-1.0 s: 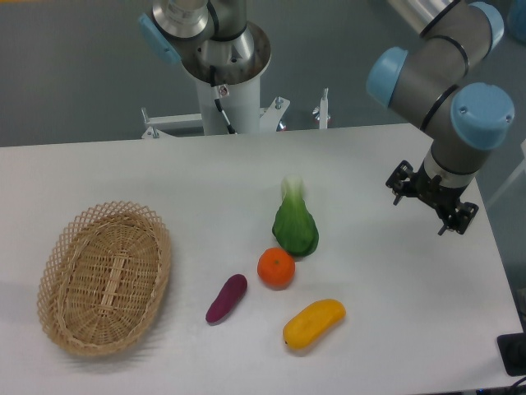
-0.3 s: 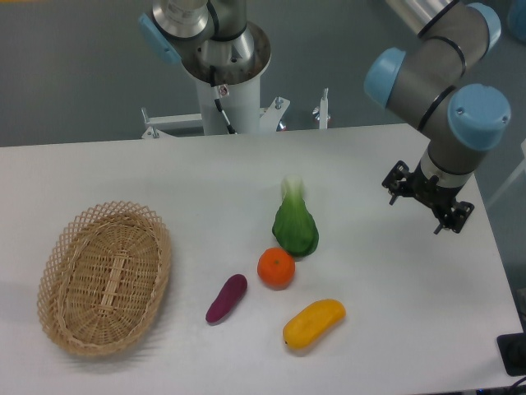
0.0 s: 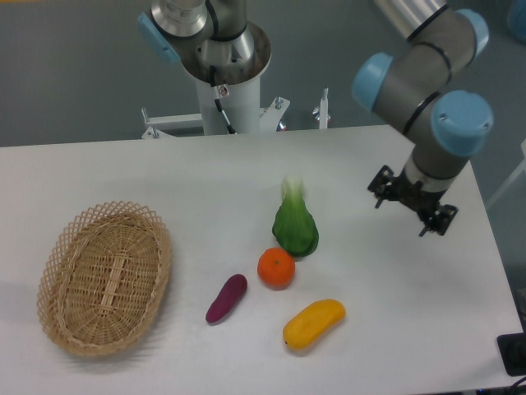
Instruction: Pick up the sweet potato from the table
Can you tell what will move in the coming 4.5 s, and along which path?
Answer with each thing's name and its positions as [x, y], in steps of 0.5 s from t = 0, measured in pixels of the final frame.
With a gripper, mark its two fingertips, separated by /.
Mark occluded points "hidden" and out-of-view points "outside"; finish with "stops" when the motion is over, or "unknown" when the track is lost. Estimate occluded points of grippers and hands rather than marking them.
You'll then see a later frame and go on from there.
purple sweet potato: [227, 299] [227, 299] [227, 299] [227, 299] [227, 299] [227, 299] [228, 294] [270, 271] [332, 251] [367, 235]
gripper: [425, 229]/[384, 204] [372, 247]/[335, 218] [313, 278]/[276, 250] [267, 310]/[231, 284] [248, 310]/[212, 285] [234, 302]/[219, 292] [228, 292]/[228, 292] [268, 268]/[268, 268] [339, 246]/[339, 246] [377, 229]/[377, 229]

